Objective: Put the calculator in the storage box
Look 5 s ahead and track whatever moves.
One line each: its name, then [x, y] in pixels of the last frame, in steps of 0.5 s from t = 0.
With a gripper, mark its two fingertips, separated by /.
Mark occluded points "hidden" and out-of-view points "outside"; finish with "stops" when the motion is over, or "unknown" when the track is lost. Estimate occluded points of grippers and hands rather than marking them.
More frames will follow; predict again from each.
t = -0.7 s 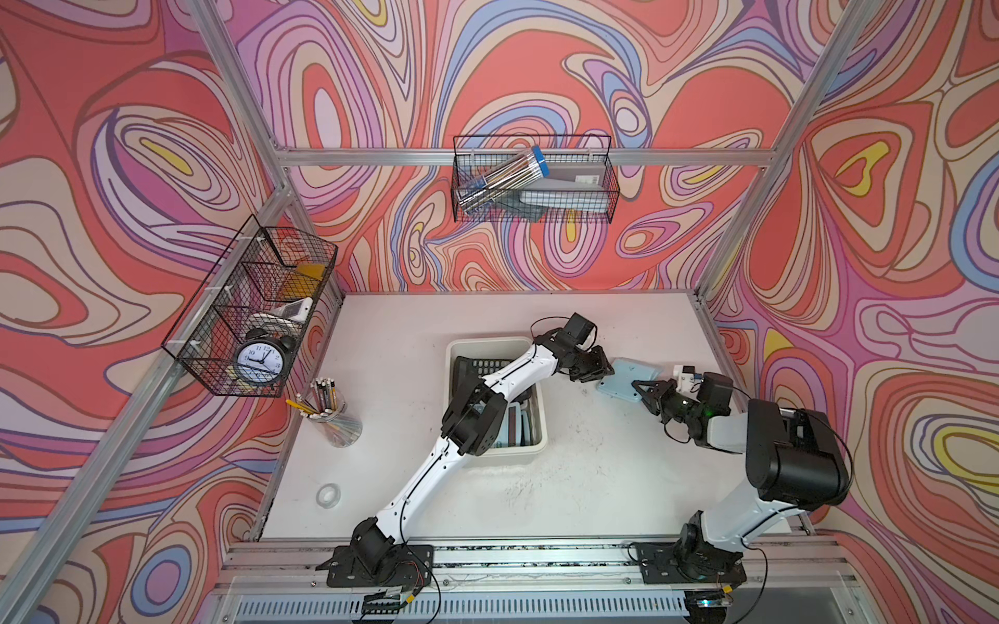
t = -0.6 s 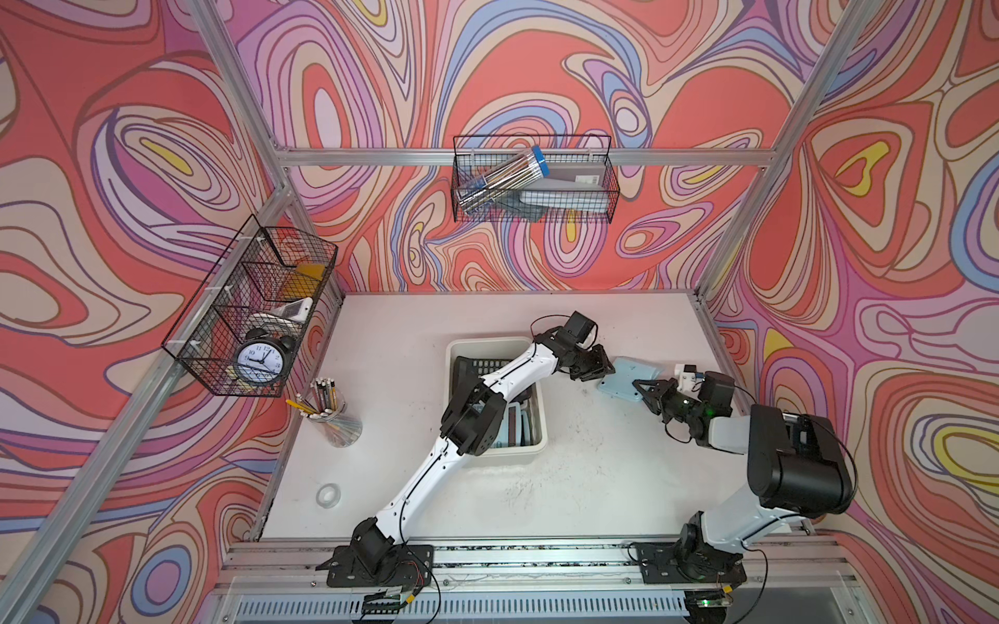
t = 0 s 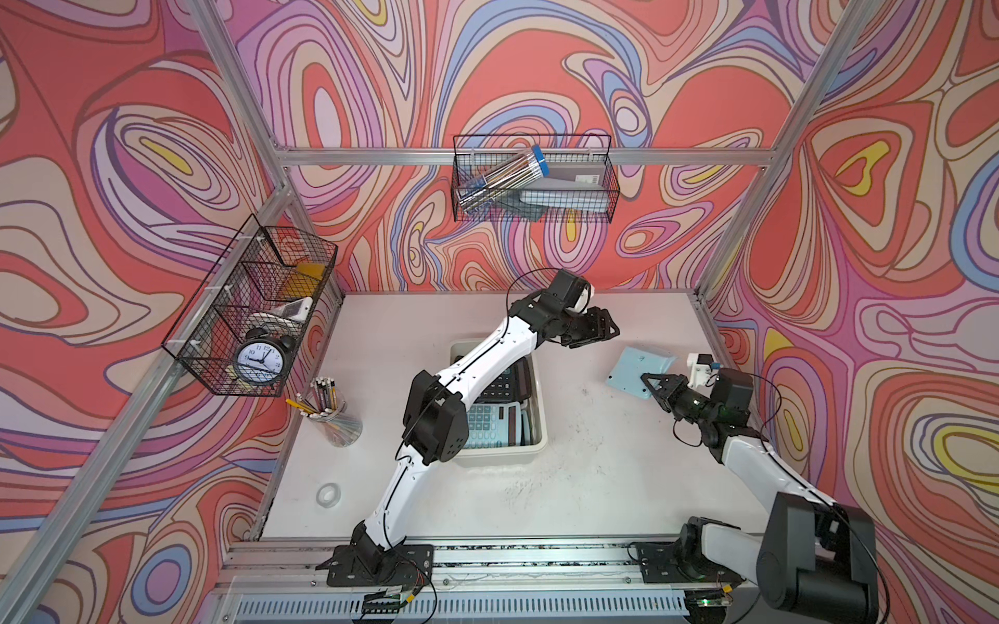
light blue calculator: [638, 371] [615, 350] [588, 336] [548, 346] [534, 344] [530, 341] [517, 343] [489, 359] [481, 391] [486, 416] [492, 420]
left gripper: [618, 329]/[609, 339] [586, 319]/[577, 332] [556, 312]/[547, 327] [534, 318]/[526, 333] [519, 328]/[513, 341] [512, 333]/[507, 346] [500, 334]/[495, 346] [472, 353]/[467, 364] [463, 386]/[458, 396] [469, 409]/[465, 418] [475, 412]/[470, 421]
right gripper: [645, 384]/[642, 374] [619, 371]/[616, 361] [589, 361]/[590, 351] [547, 362]/[558, 354] [536, 361]/[545, 353] [535, 360]/[542, 353] [532, 368]/[548, 349] [547, 363]/[574, 342] [560, 358]/[600, 342] [560, 362]/[614, 349] [560, 363]/[618, 353]

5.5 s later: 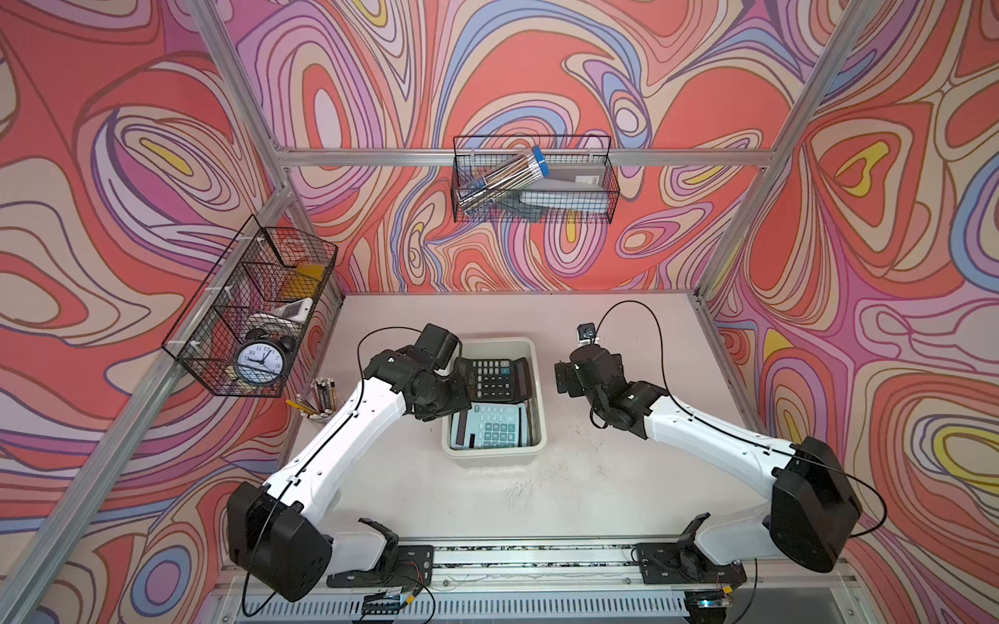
light blue calculator: [492, 424] [492, 424] [504, 422] [516, 420] stops
white storage box: [495, 398] [495, 398] [507, 397] [520, 395] stops
black calculator: [492, 379] [492, 379] [505, 378] [518, 376] stops
left gripper: [470, 401]/[462, 412] [468, 387]/[460, 399] [479, 380]/[472, 393] [490, 374]/[483, 386] [480, 374]/[476, 390] [456, 379]/[456, 401] [439, 374]/[441, 399] [434, 386]/[434, 411] stops
right gripper: [557, 365]/[612, 356] [546, 379]/[548, 365] [555, 378]/[556, 362] [563, 376]/[564, 360] [579, 380]/[579, 361] [600, 387]/[601, 364] [637, 379]/[643, 355] [654, 388]/[665, 365] [654, 398]/[668, 373] [635, 385]/[643, 357] [629, 382]/[632, 354]

